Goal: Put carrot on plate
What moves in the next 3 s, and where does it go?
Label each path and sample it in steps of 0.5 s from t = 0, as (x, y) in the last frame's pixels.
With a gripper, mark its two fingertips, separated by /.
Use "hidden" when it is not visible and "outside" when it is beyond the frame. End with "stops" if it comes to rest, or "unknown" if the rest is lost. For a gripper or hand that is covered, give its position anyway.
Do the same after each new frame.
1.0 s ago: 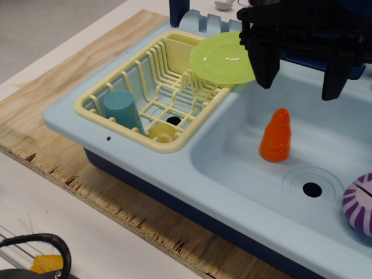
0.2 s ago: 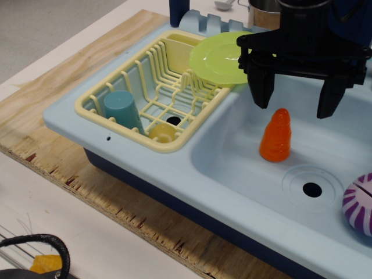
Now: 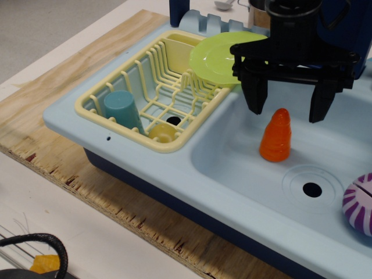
orange toy carrot: (277, 137) (277, 137) (283, 139) (277, 134) (264, 98) (244, 65) (233, 38)
black robot gripper: (257, 113)/(315, 121) (255, 129)/(310, 136) (266, 141)/(300, 145) (260, 137)/(293, 141) (247, 105)/(284, 105) (226, 73)/(261, 71) (215, 45)/(247, 42)

